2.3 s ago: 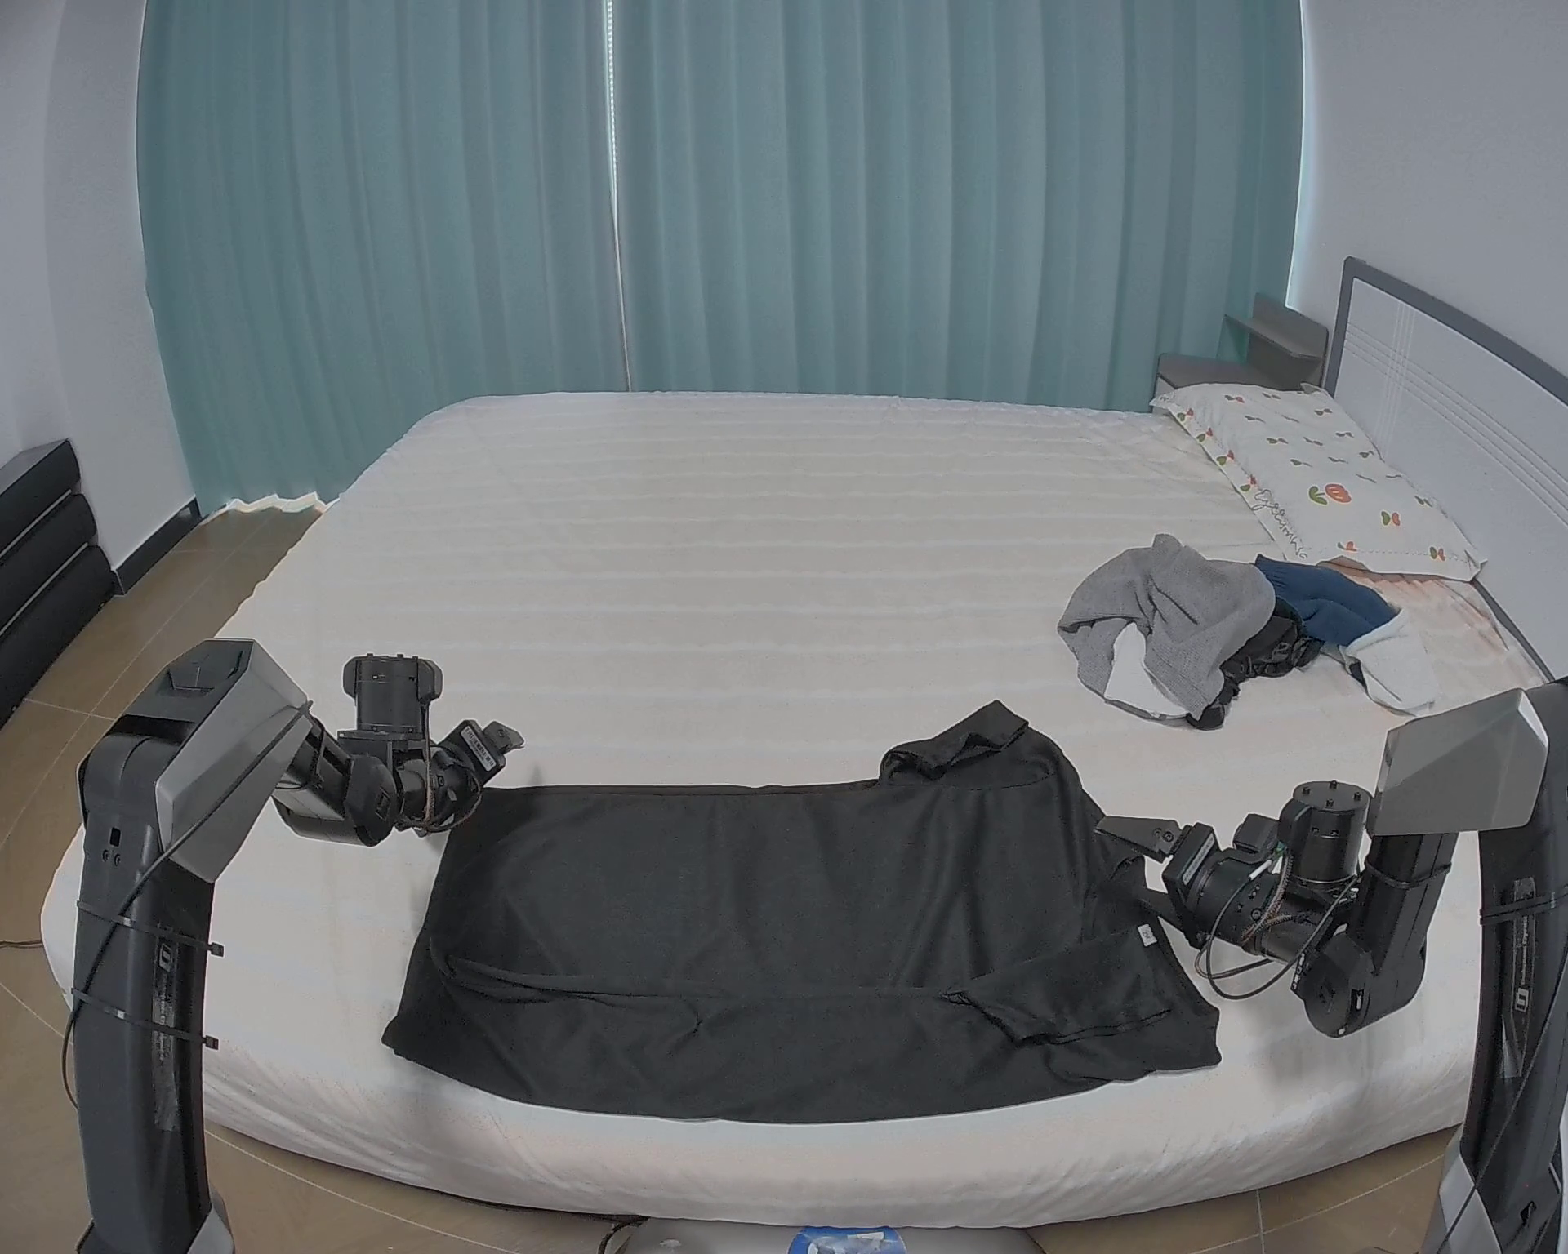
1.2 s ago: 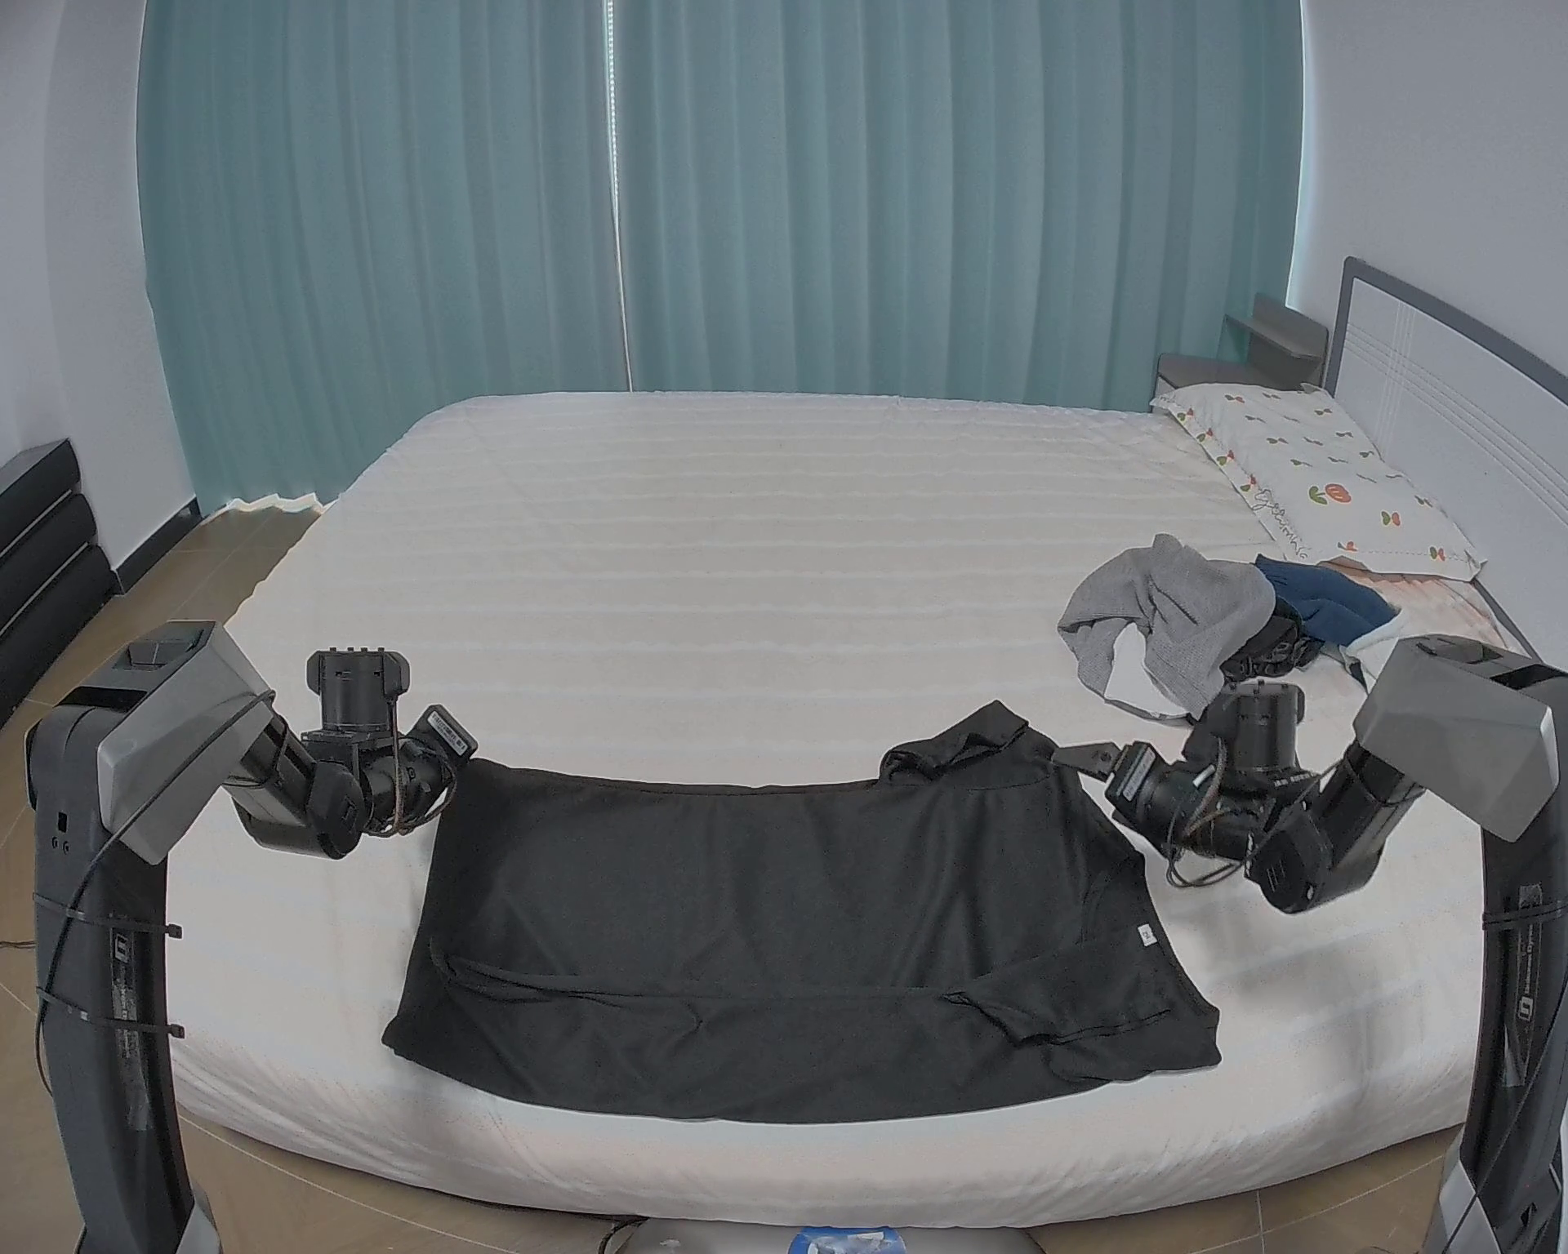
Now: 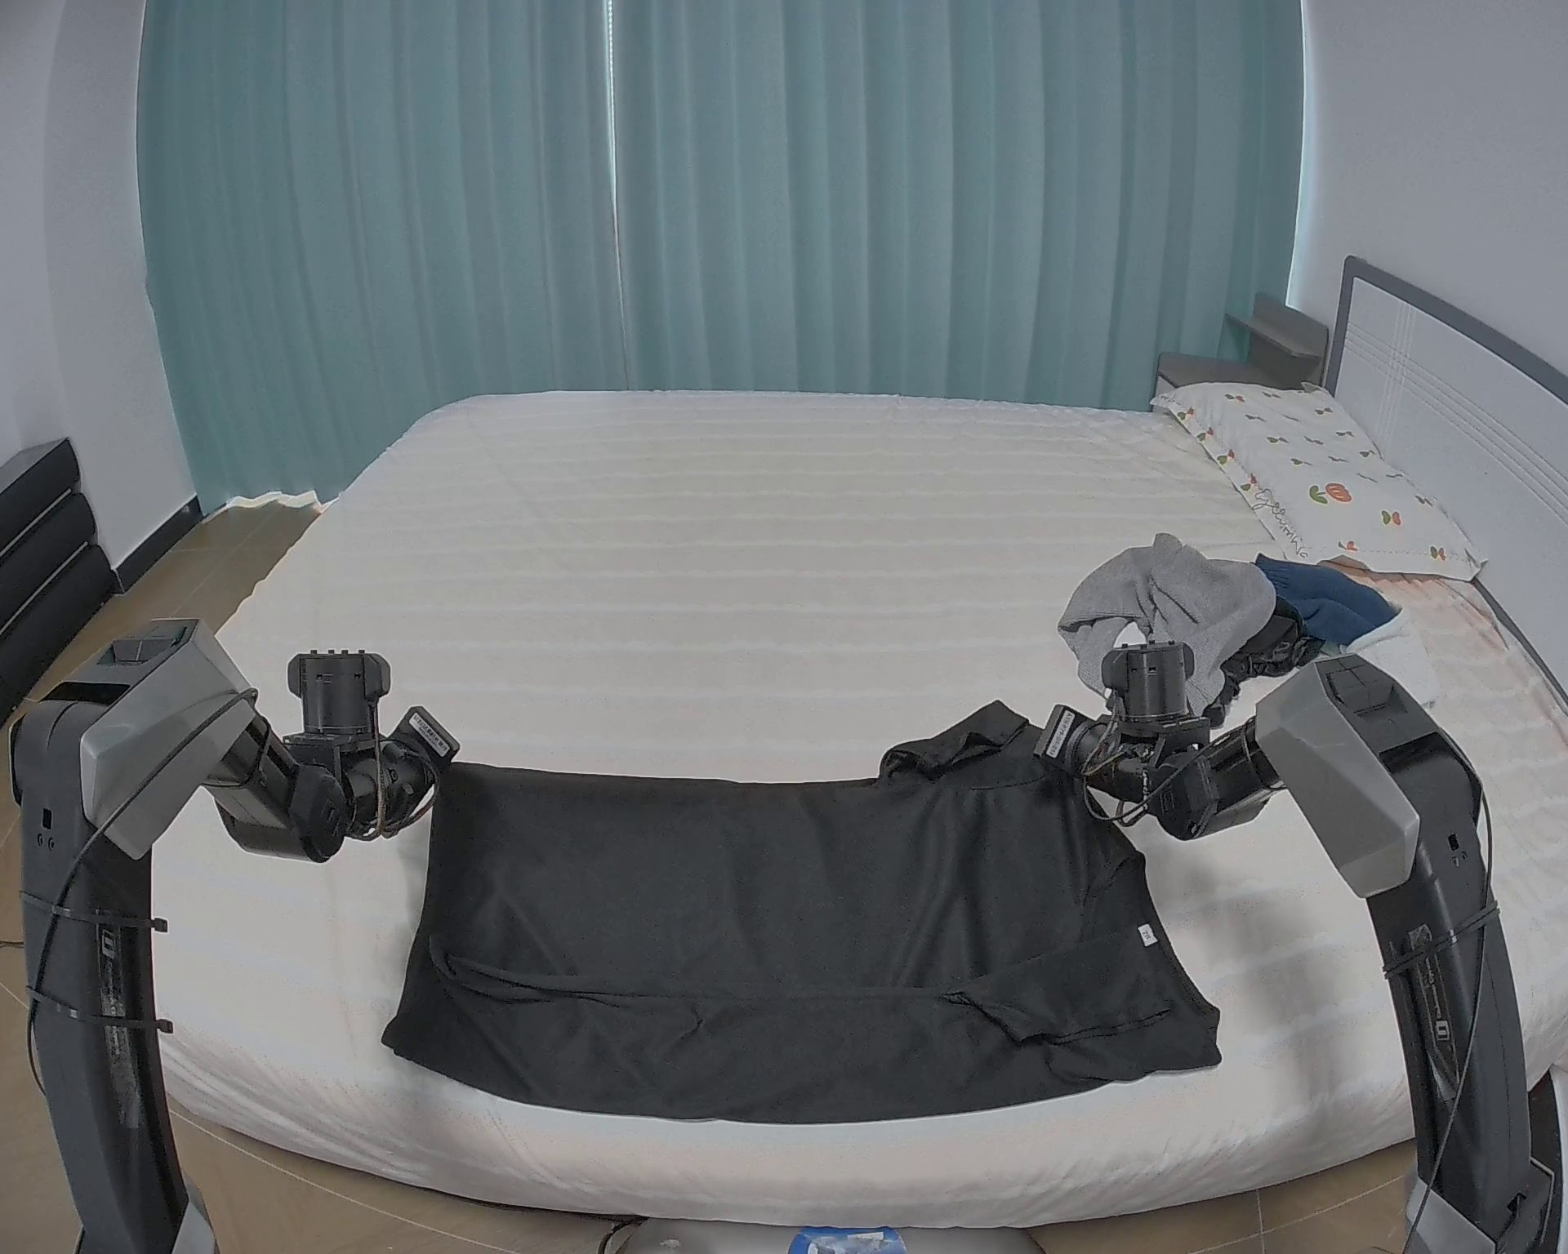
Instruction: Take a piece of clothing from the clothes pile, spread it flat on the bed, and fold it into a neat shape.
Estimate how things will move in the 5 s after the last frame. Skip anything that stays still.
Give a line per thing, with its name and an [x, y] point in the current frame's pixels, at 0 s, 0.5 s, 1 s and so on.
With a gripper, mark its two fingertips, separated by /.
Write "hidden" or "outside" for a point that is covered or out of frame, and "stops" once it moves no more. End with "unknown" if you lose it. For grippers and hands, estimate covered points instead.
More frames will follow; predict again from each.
black shirt: [799, 928] [796, 921] [794, 910] [795, 906] [796, 906] [798, 925] [804, 958] [806, 975] stops
robot's left gripper: [440, 764]/[443, 760] [421, 741]/[424, 737] [405, 727]/[408, 722] [400, 728]/[403, 723] [401, 725]/[404, 720] [399, 751]/[403, 747] [400, 823]/[404, 820] [403, 903]/[407, 901] [379, 948]/[431, 924] [354, 926]/[426, 869] [414, 885]/[483, 822]
robot's right gripper: [1055, 731]/[1058, 733] [1079, 706]/[1083, 709] [1106, 681]/[1109, 685] [1122, 695]/[1125, 699] [1121, 675]/[1123, 678] [1120, 714]/[1122, 717] [1129, 802]/[1133, 805] [1145, 888]/[1149, 889] [1138, 903]/[1153, 910] [1136, 812]/[1184, 873] [1129, 786]/[1167, 858]

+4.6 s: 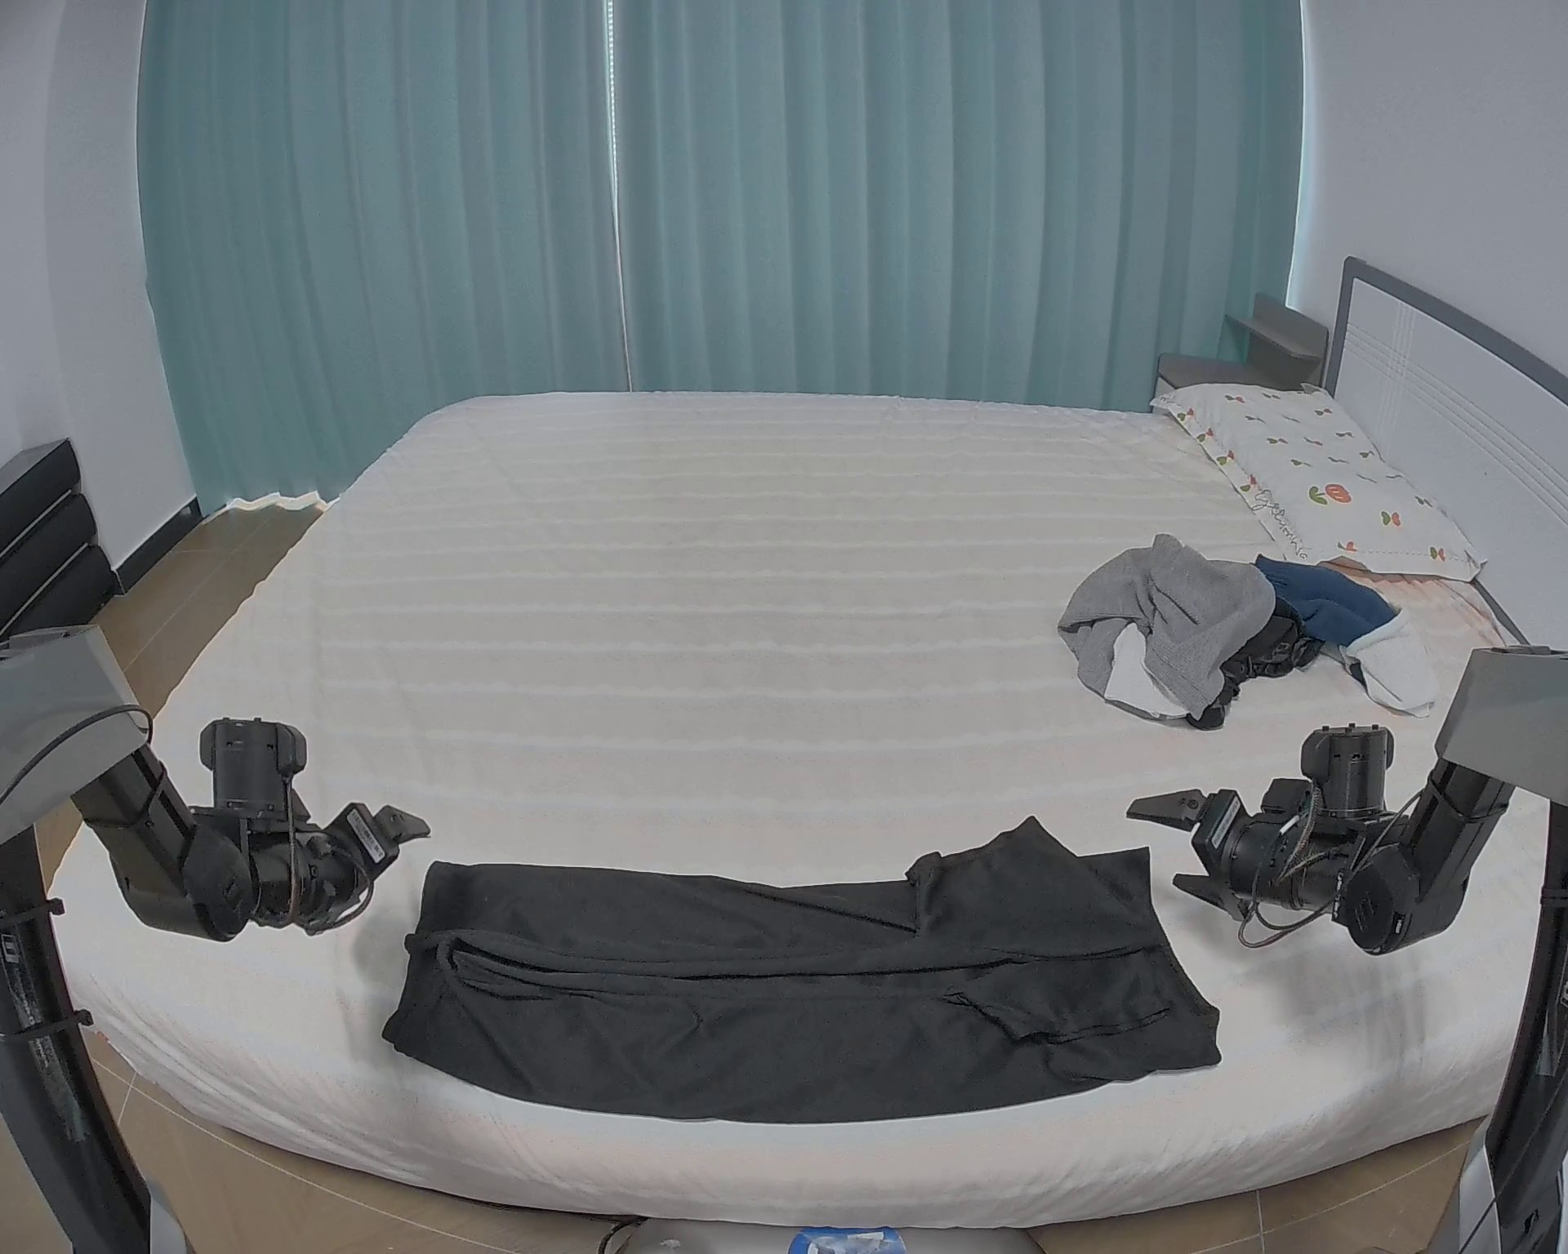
robot's left gripper: [359, 899]/[427, 834] [418, 888]/[488, 827] [440, 860]/[443, 856] [423, 861]/[426, 857] [423, 863]/[426, 859] [398, 896]/[453, 824] [389, 907]/[445, 833] [400, 942]/[476, 886] [416, 941]/[453, 922] [405, 948]/[410, 946] [367, 960]/[437, 938]
robot's right gripper: [1136, 800]/[1179, 868] [1127, 786]/[1166, 857] [1115, 810]/[1157, 877] [1111, 799]/[1153, 867] [1105, 792]/[1148, 858] [1134, 827]/[1137, 831] [1126, 798]/[1163, 859] [1137, 809]/[1176, 877] stops

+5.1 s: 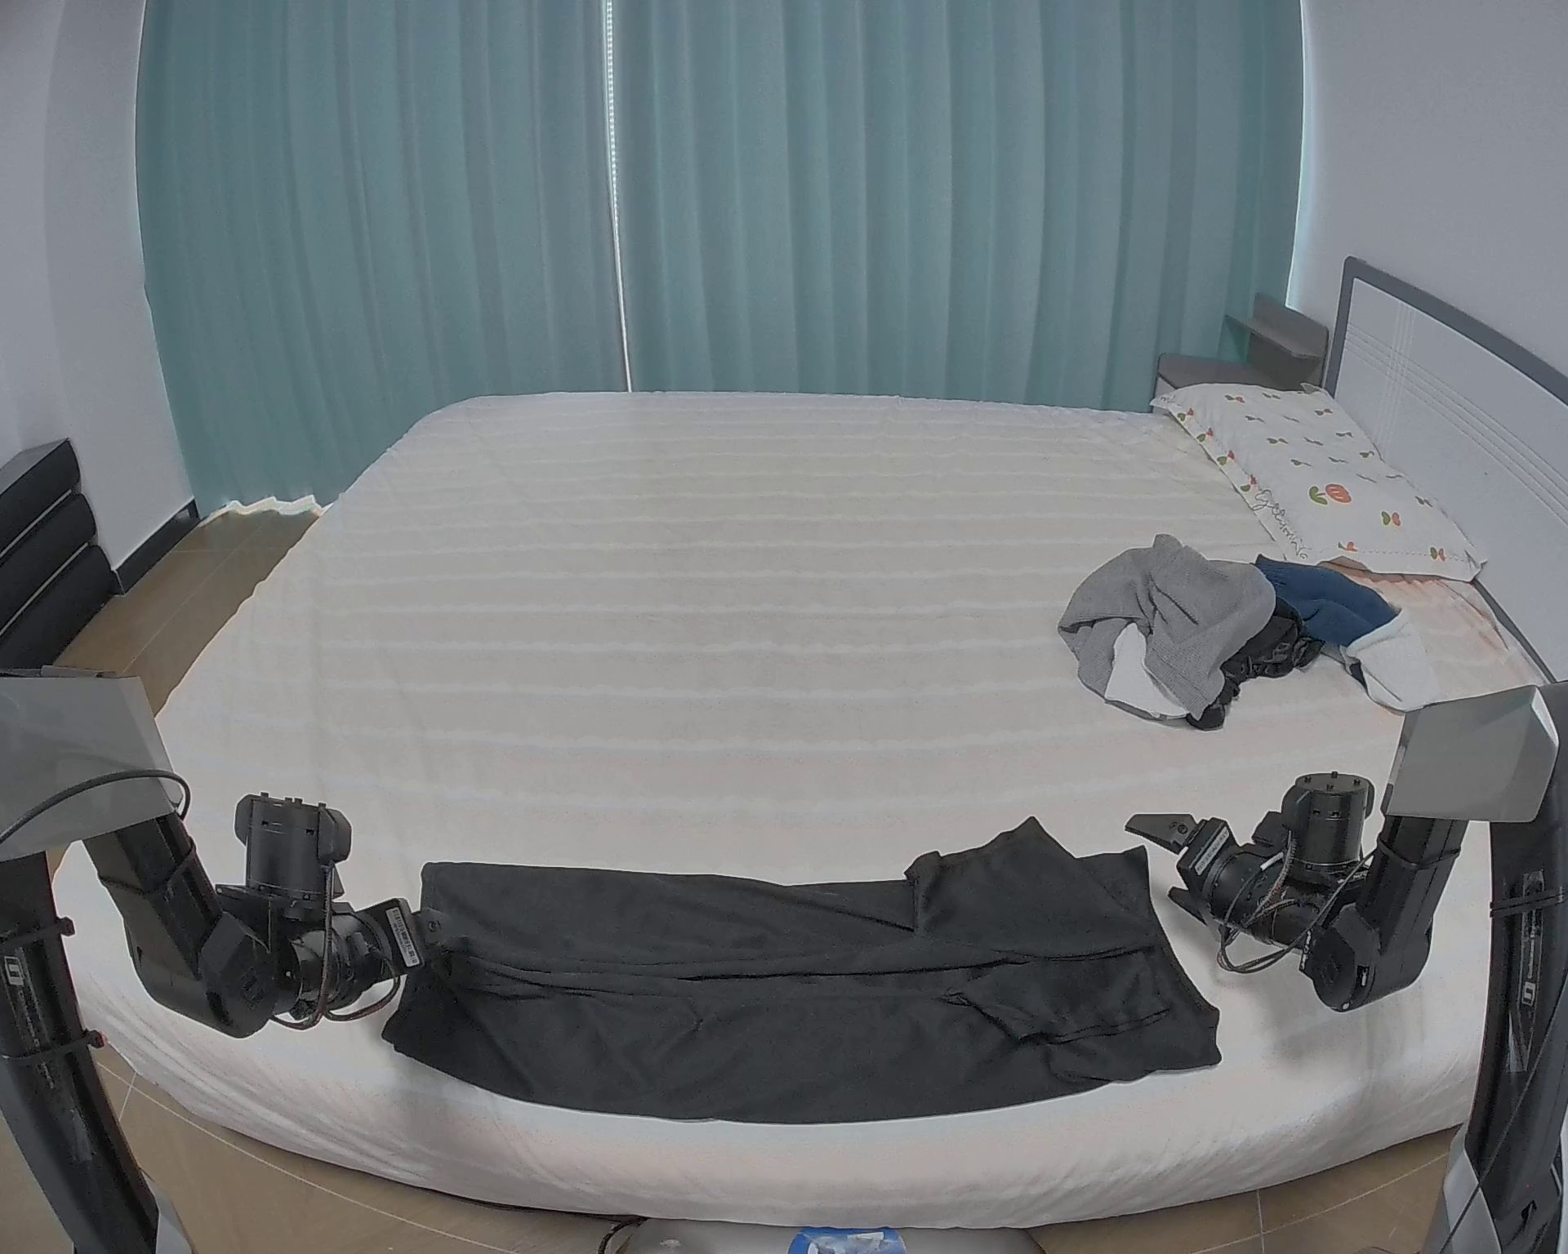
robot's left gripper: [356, 959]/[446, 929] [383, 961]/[469, 916] [409, 929]/[414, 926] [401, 892]/[406, 889] [402, 886]/[407, 883] [402, 887]/[407, 884] [403, 883]/[407, 880] [399, 820]/[403, 816] [400, 892]/[405, 889] [408, 940]/[415, 937] [367, 953]/[459, 920]
robot's right gripper: [1135, 814]/[1174, 882] [1134, 814]/[1174, 882] [1144, 803]/[1183, 874] [1095, 852]/[1150, 923] [1094, 859]/[1156, 930] [1075, 878]/[1139, 943] [1110, 899]/[1114, 903] [1136, 746]/[1139, 751] [1132, 881]/[1136, 885] [1130, 913]/[1134, 916] [1113, 855]/[1184, 906]

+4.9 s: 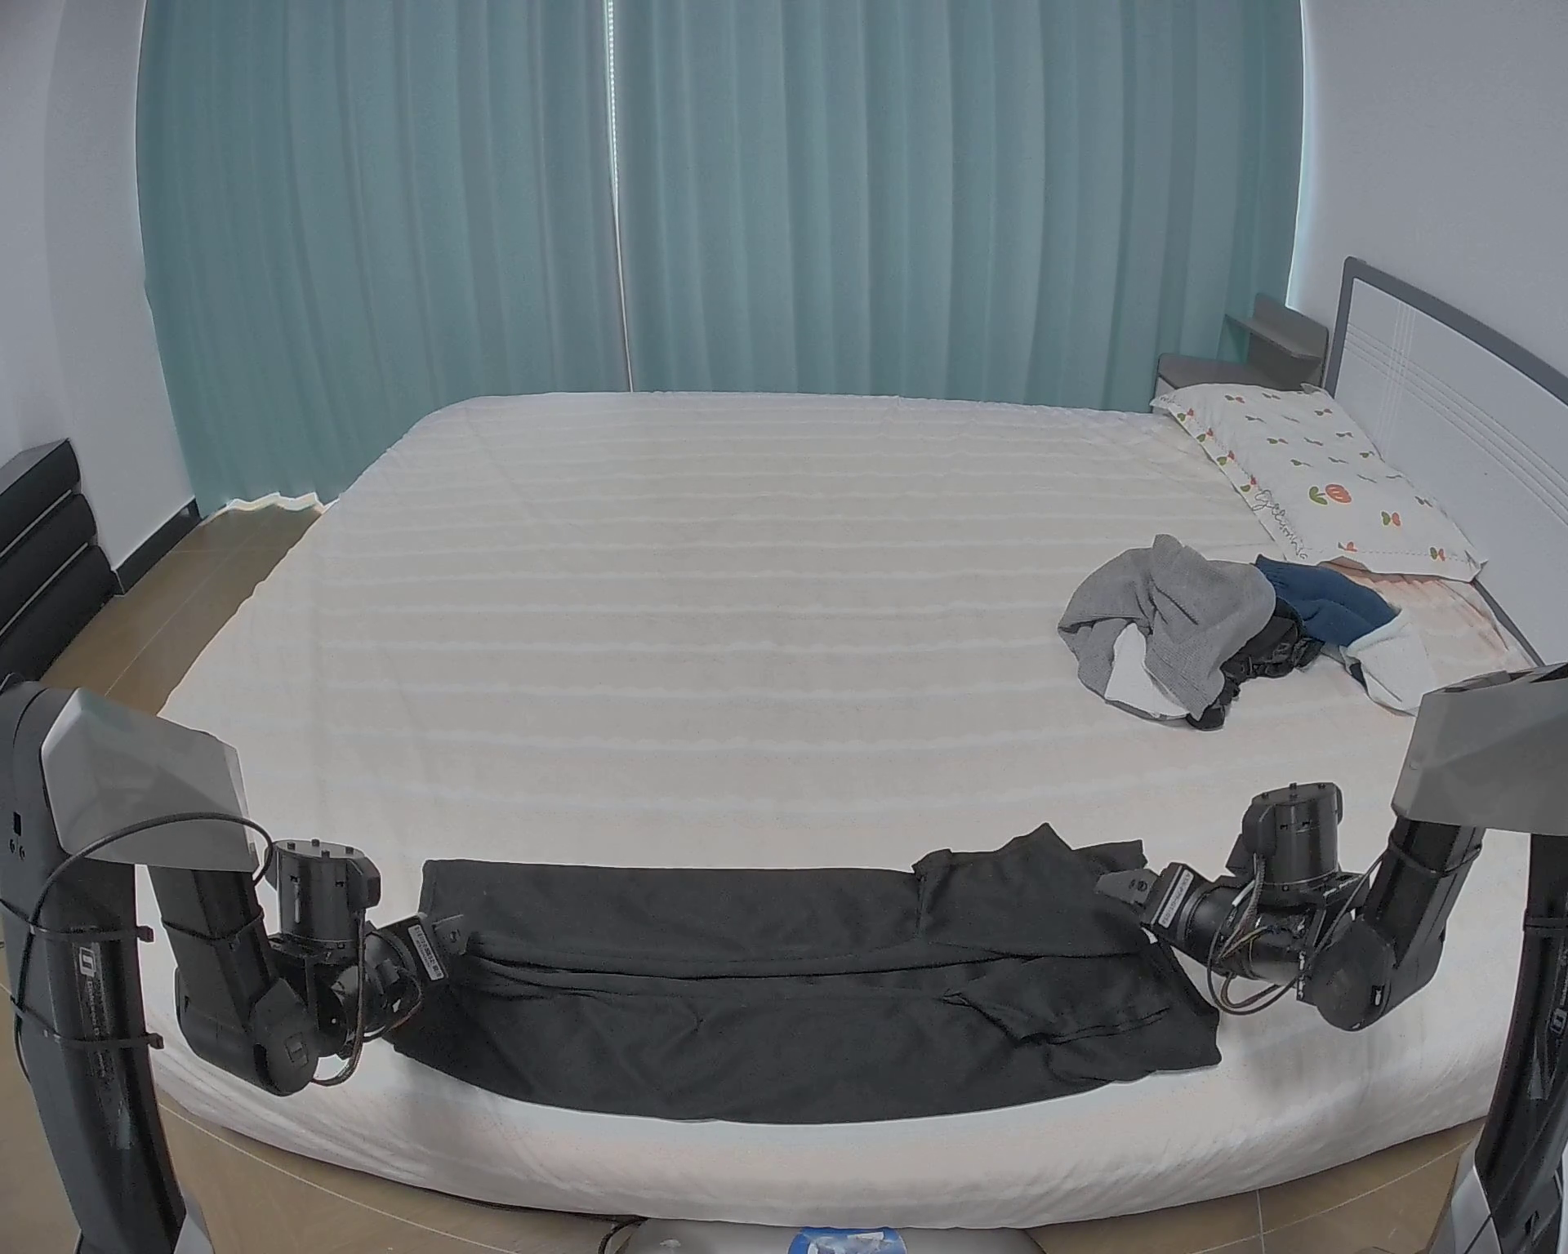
black shirt: [801, 977] [801, 977] [801, 978] [801, 979] [801, 980] [801, 980] [801, 976] [801, 968] [801, 950] [801, 933] [801, 933]
robot's left gripper: [367, 957]/[459, 925] [406, 927]/[478, 868] [423, 933]/[486, 867] [425, 934]/[487, 867] [426, 940]/[489, 874] [412, 936]/[475, 871] [376, 971]/[457, 929] [380, 965]/[464, 925] [390, 976]/[471, 928] [375, 992]/[448, 934] [393, 984]/[397, 981]
robot's right gripper: [1110, 873]/[1177, 919] [1089, 821]/[1154, 873] [1064, 855]/[1126, 901] [1114, 899]/[1117, 901] [1122, 931]/[1126, 933] [1108, 912]/[1152, 936] [1129, 868]/[1183, 915] [1133, 848]/[1173, 910] stops

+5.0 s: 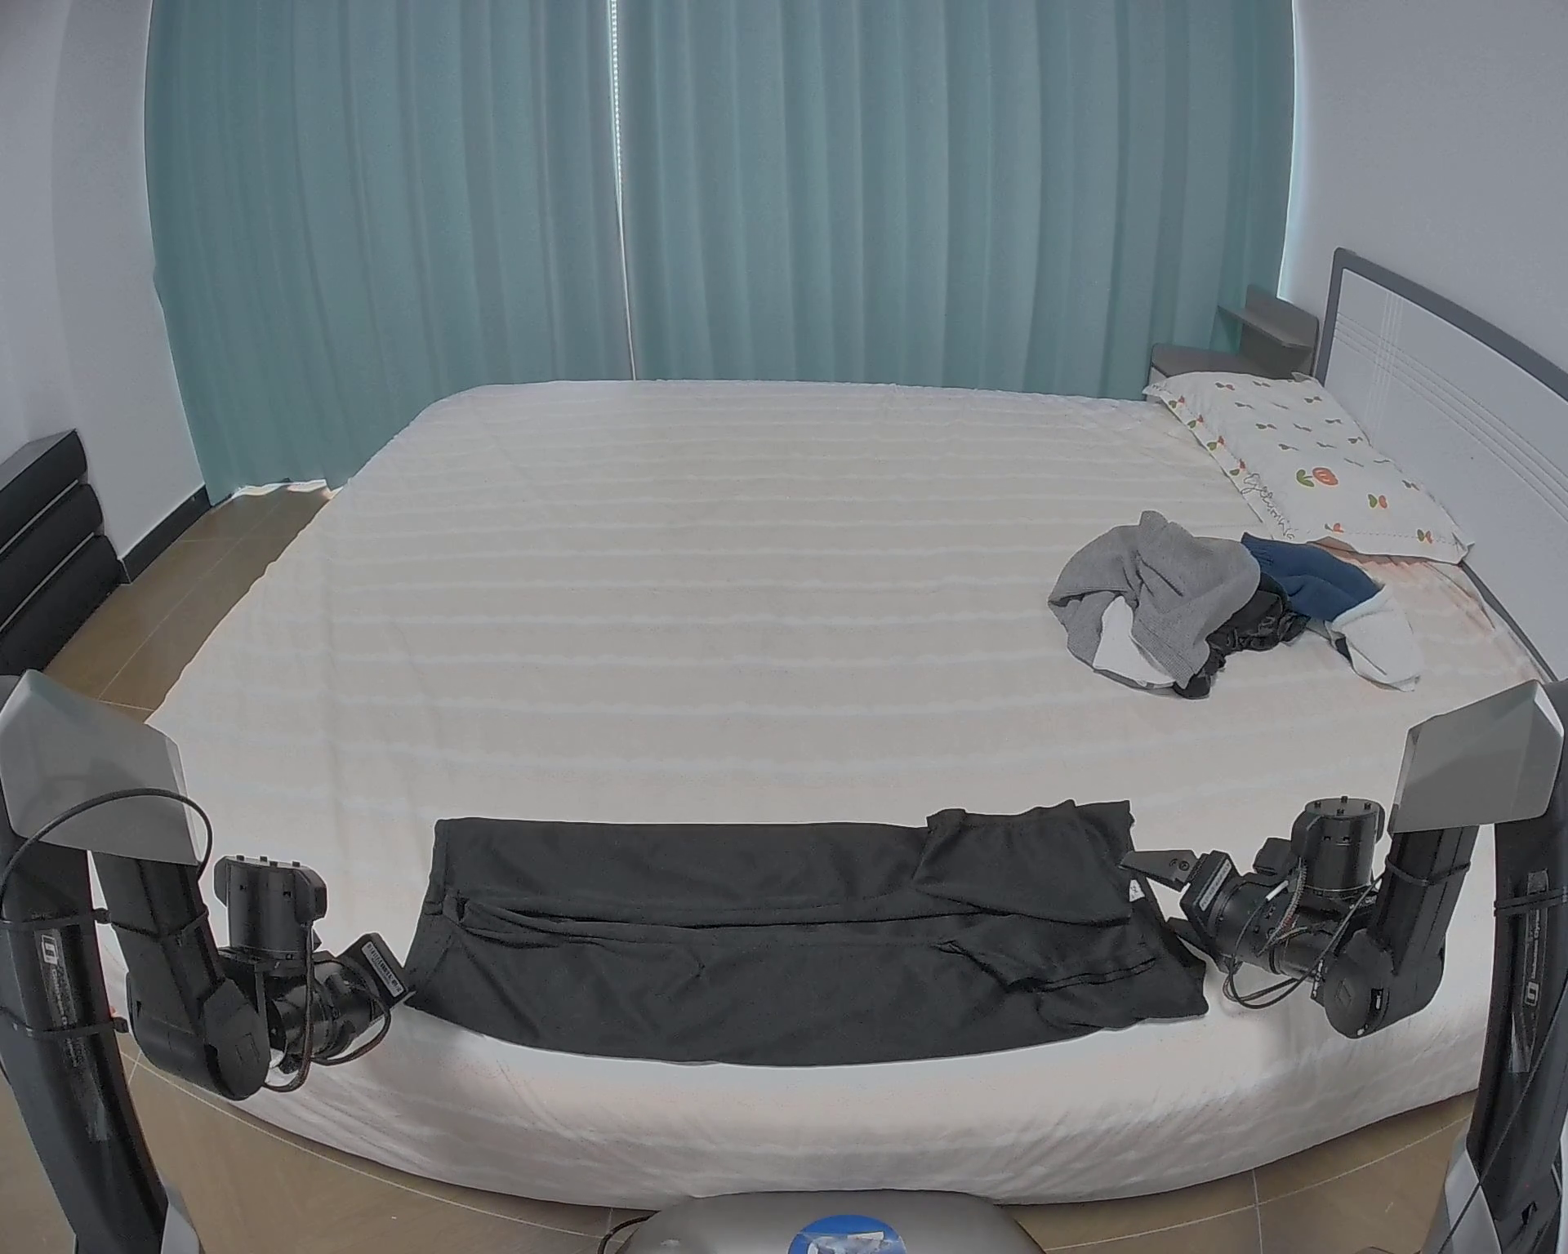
robot's left gripper: [393, 984]/[397, 981] [378, 1002]/[383, 999] [370, 1012]/[388, 1001] [360, 965]/[429, 900] [400, 960]/[470, 899] [424, 952]/[429, 948] [413, 956]/[417, 952] [369, 963]/[435, 899] [367, 888]/[434, 824] [405, 900]/[489, 864] [408, 922]/[491, 888]

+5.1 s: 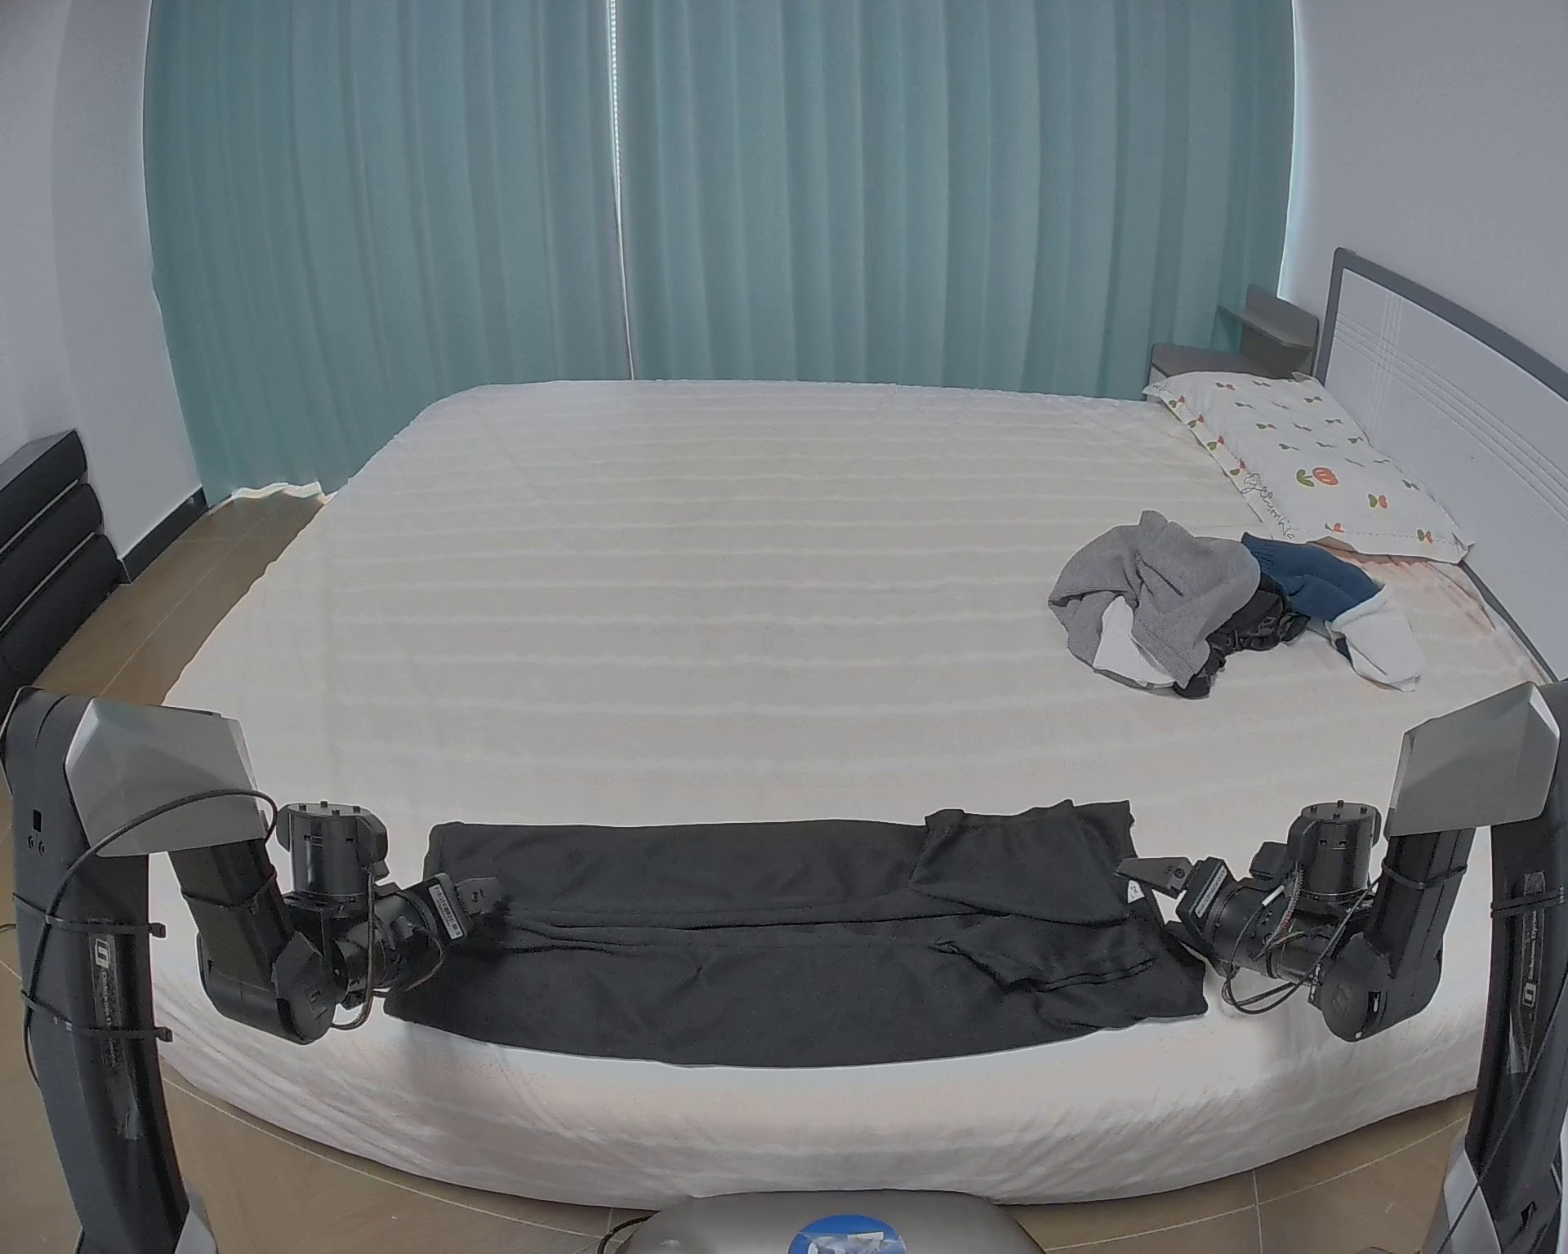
black shirt: [794, 933] [794, 933] [796, 933] [796, 933] [797, 930] [798, 912] [805, 901] [786, 899] [740, 900] [687, 902] [635, 904]
robot's left gripper: [412, 922]/[496, 889] [452, 906]/[460, 903] [447, 890]/[454, 887] [447, 887]/[454, 885] [448, 876]/[455, 874] [452, 872]/[459, 869] [466, 849]/[473, 846] [488, 853]/[496, 849] [532, 852]/[541, 849] [624, 819]/[635, 815] [701, 809]/[711, 805]
robot's right gripper: [1126, 858]/[1169, 916] [1125, 858]/[1169, 917] [1137, 844]/[1179, 905] [1185, 799]/[1220, 865] [1174, 815]/[1210, 880] [1171, 819]/[1207, 883] [1172, 819]/[1207, 883] [1171, 821]/[1207, 885] stops

